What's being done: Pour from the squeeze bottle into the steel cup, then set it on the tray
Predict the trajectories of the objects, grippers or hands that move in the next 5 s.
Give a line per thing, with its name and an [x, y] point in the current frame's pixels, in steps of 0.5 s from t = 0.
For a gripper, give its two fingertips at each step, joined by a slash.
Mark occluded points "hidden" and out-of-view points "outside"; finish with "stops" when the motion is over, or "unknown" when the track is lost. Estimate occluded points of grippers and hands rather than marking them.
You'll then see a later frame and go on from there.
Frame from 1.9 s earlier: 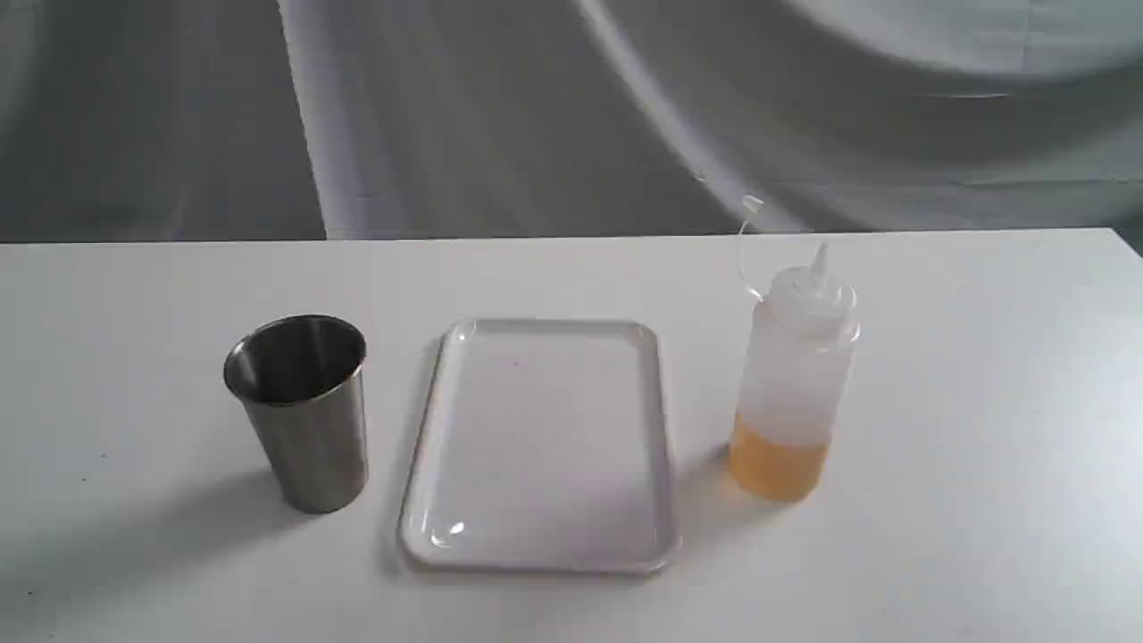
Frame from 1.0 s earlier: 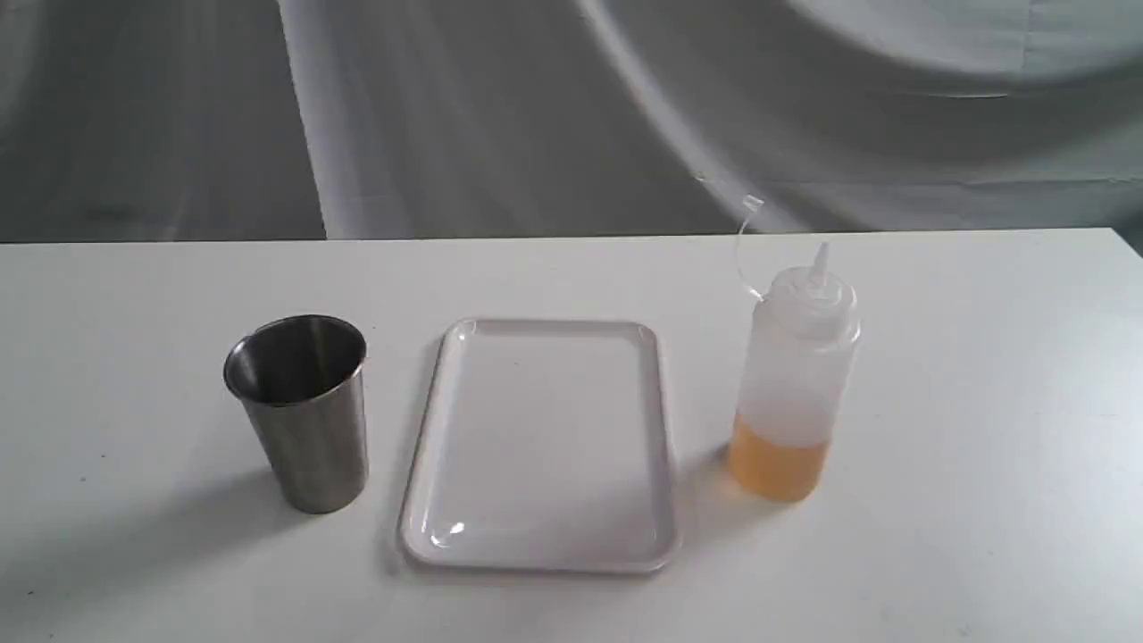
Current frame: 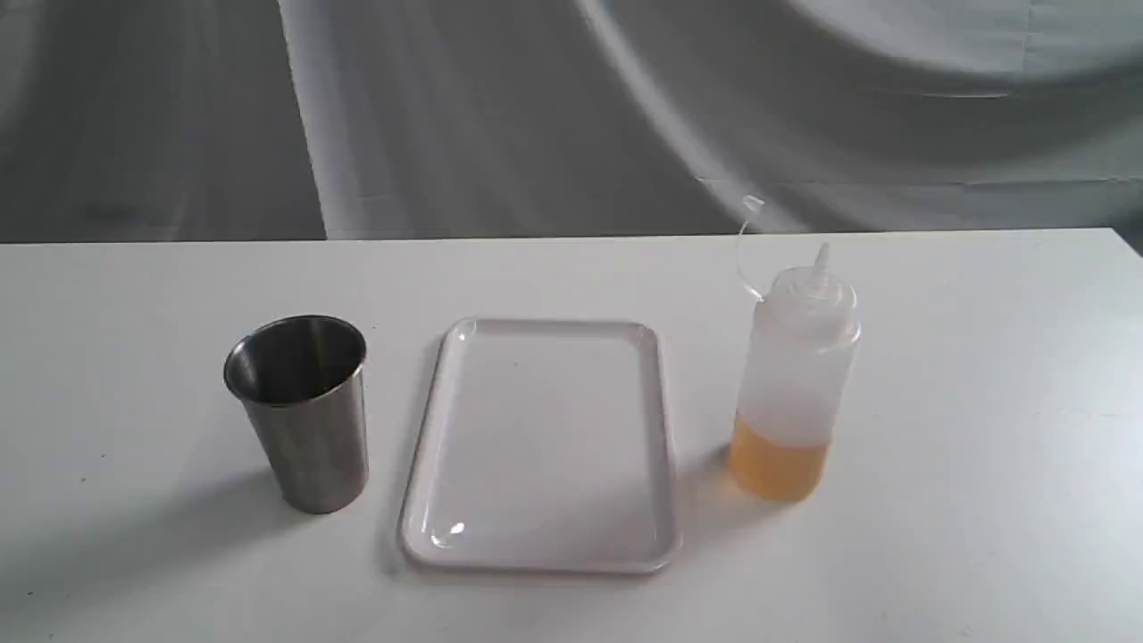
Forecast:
robot's right gripper: outside outside outside [1133, 53]/[1133, 53] [987, 225]/[987, 225] [892, 331]/[892, 331] [867, 397]/[867, 397] [819, 478]/[819, 478] [822, 487]/[825, 486] [768, 493]/[917, 469] [767, 491]/[918, 471]

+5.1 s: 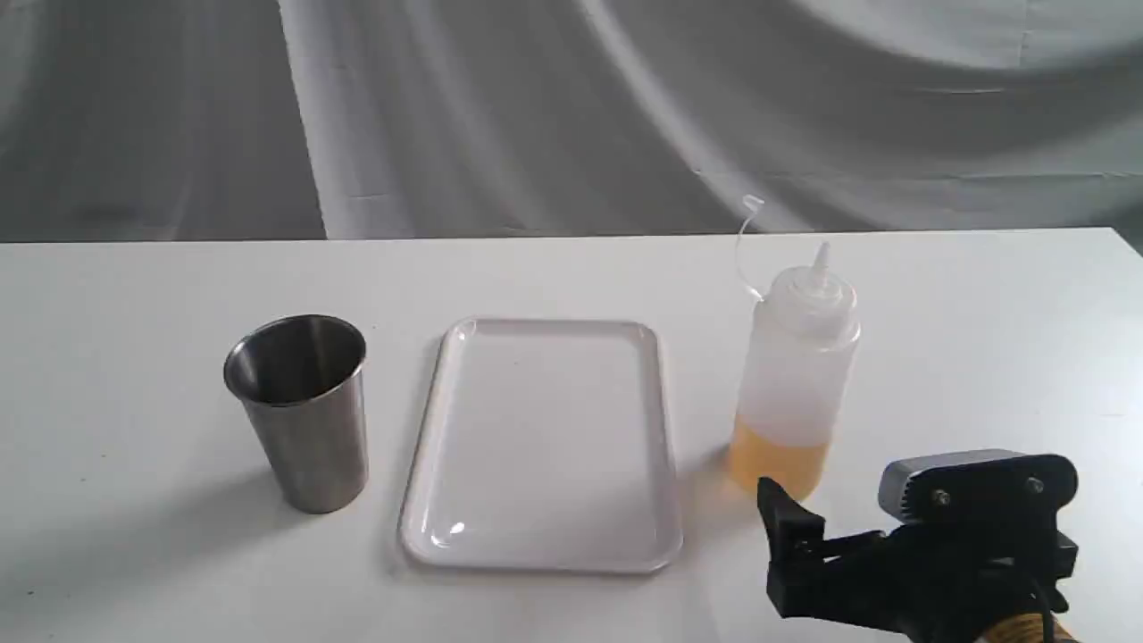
translucent squeeze bottle with amber liquid: [793, 382] [793, 382] [793, 382] [793, 382] [793, 382] [793, 382] [793, 382] [793, 381] [795, 378] [797, 369] [798, 332]
robot's right gripper: [767, 491]/[918, 471] [756, 478]/[905, 459] [749, 469]/[898, 442] [755, 447]/[901, 426] [729, 444]/[868, 419] [728, 423]/[862, 399] [733, 387]/[865, 367] [720, 408]/[845, 386] [716, 399]/[841, 378] [734, 396]/[823, 381] [737, 396]/[819, 381]

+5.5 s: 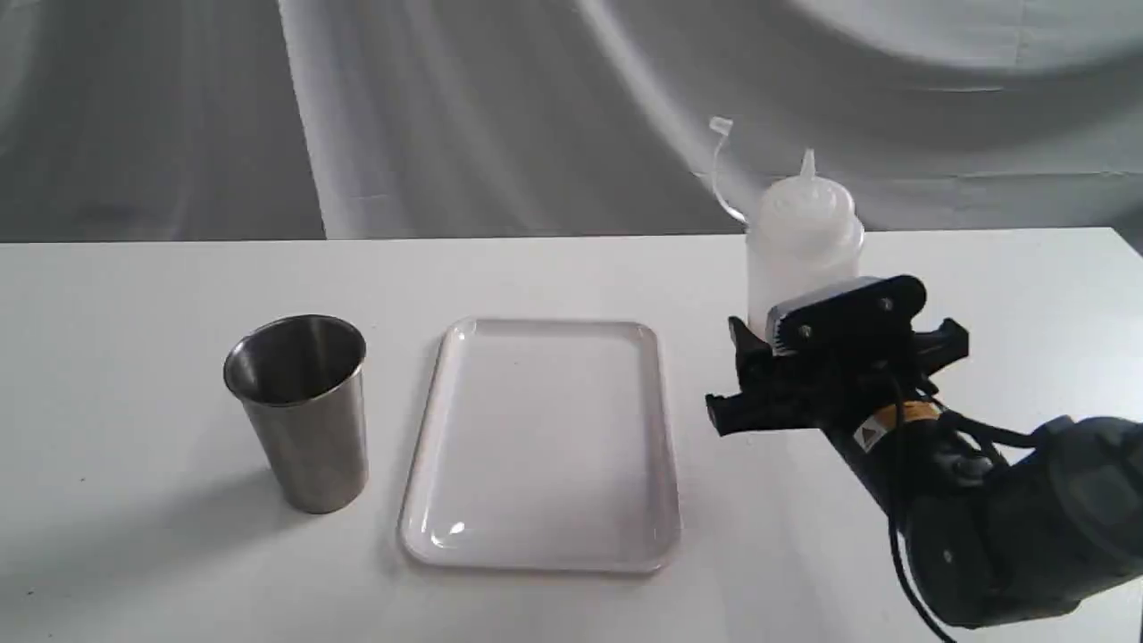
translucent squeeze bottle with amber liquid: [800, 295] [752, 200] [713, 132] [686, 106] [659, 80] [582, 118] [567, 78] [529, 57] [509, 106] [524, 142] [555, 170]
robot's right gripper: [739, 331]/[824, 301] [726, 233]/[820, 197] [626, 181]/[714, 128] [621, 160]/[712, 109] [594, 129]/[679, 67] [549, 208]/[612, 119] [530, 131]/[604, 49] [492, 121]/[571, 47] [449, 155]/[533, 101] [487, 183]/[564, 127] [551, 252]/[603, 176]

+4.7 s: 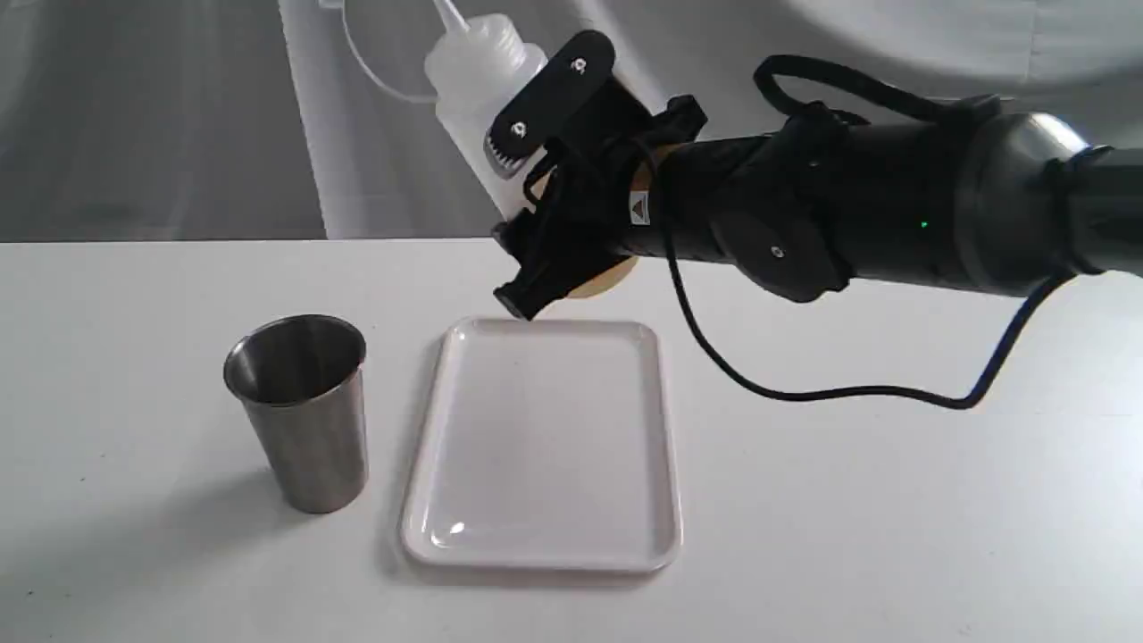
translucent squeeze bottle with amber liquid: [530, 157] [571, 179] [513, 152] [477, 170] [469, 219] [477, 210] [472, 203] [470, 200] [482, 194] [493, 192] [482, 216]
robot's right gripper: [508, 238]/[572, 169] [585, 250]/[624, 166] [544, 211]/[568, 115] [508, 213]/[521, 113] [509, 266]/[509, 171] [524, 242]/[517, 147] [519, 225]/[503, 130] [519, 224]/[502, 129] [546, 208]/[524, 115] [542, 210]/[513, 119] [542, 226]/[502, 141]

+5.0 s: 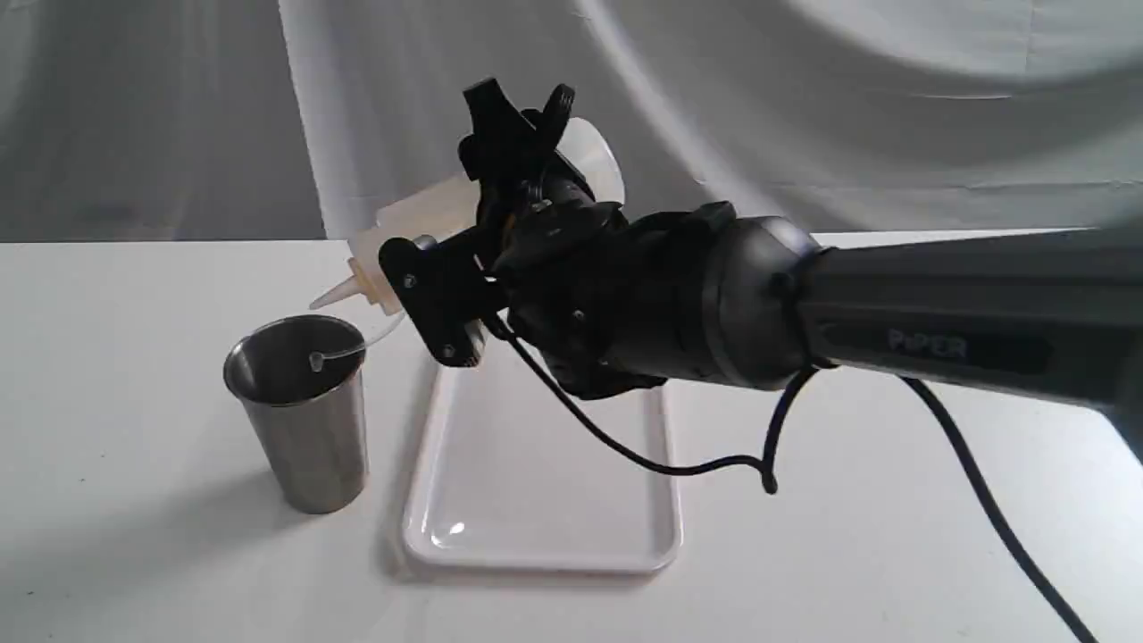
translucent squeeze bottle with amber liquid: [482, 216] [457, 189] [457, 198] [454, 178] [452, 170] [452, 180] [449, 180] [449, 170] [473, 98] [510, 99] [515, 150]
robot's right gripper: [542, 226]/[502, 141] [515, 191]/[467, 107] [514, 200]/[462, 120] [519, 195]/[464, 117] [509, 170]/[454, 88] [510, 174]/[449, 98] [507, 176]/[451, 96] [505, 177]/[459, 92] [504, 150]/[524, 51] [557, 159]/[609, 70] [536, 238]/[602, 167]

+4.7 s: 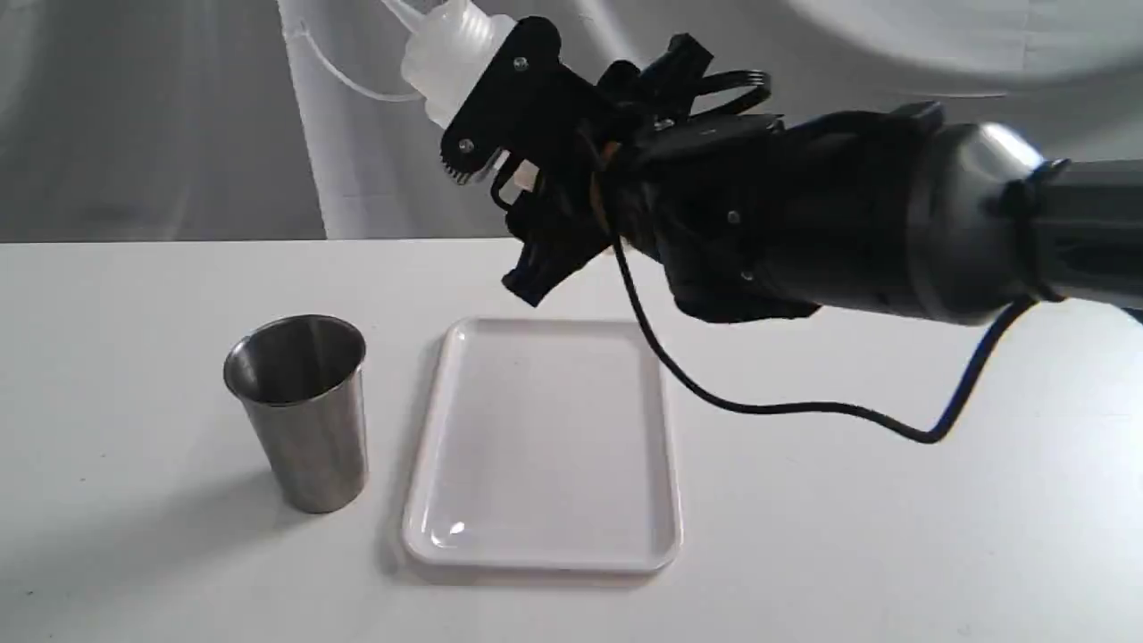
translucent squeeze bottle with amber liquid: [527, 125] [508, 166] [502, 195] [516, 206] [529, 216] [537, 244] [543, 278] [548, 311] [541, 333] [535, 356] [530, 367]
robot's right gripper: [531, 201]/[590, 118] [525, 251]/[592, 186] [481, 288]/[541, 215] [494, 255]/[563, 193] [487, 282]/[553, 220] [496, 278]/[569, 236] [492, 319]/[564, 286] [488, 361]/[557, 326] [480, 387]/[544, 343] [477, 399]/[540, 353] [477, 415]/[539, 367]

